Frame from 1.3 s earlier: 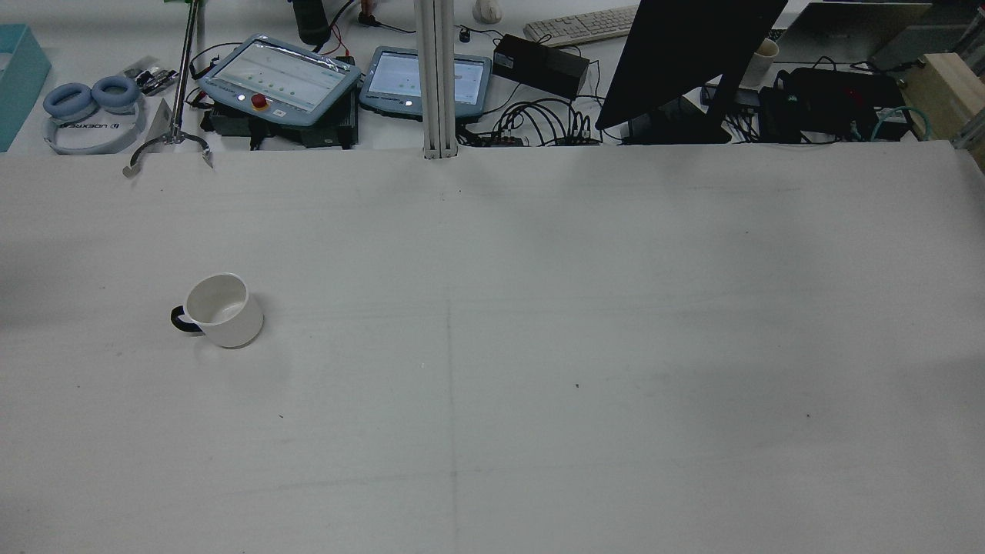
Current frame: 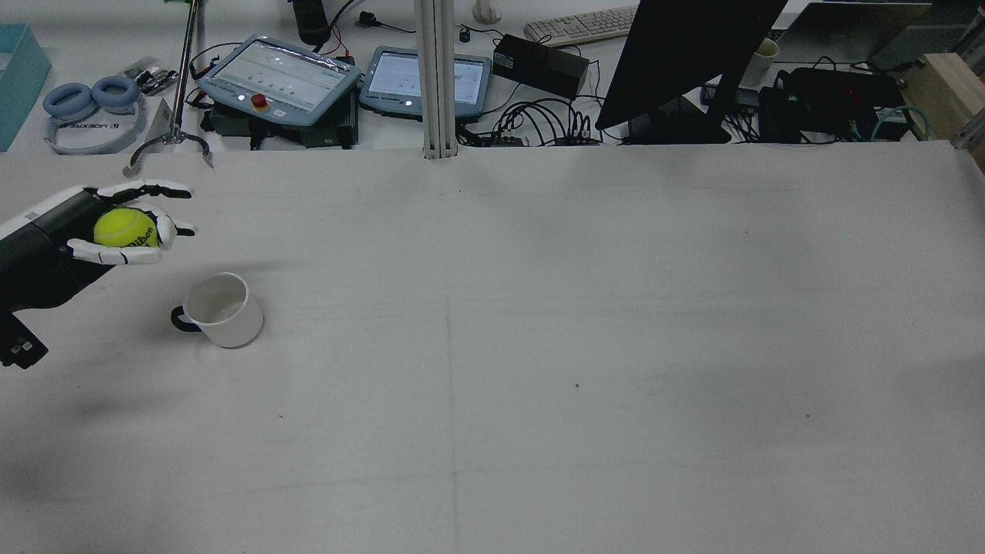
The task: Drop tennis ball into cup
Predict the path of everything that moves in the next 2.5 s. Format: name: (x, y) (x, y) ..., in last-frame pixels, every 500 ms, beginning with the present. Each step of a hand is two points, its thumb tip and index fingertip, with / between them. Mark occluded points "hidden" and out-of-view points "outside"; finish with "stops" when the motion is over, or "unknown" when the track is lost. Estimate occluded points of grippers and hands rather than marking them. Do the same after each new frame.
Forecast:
yellow tennis ball: (125, 234) (156, 252) (188, 271) (204, 286) (222, 304) (223, 306)
robot hand: (160, 255)/(163, 249) (190, 267)/(194, 264) (220, 279)/(225, 279) (215, 270)/(235, 249) (137, 209)/(176, 162) outside

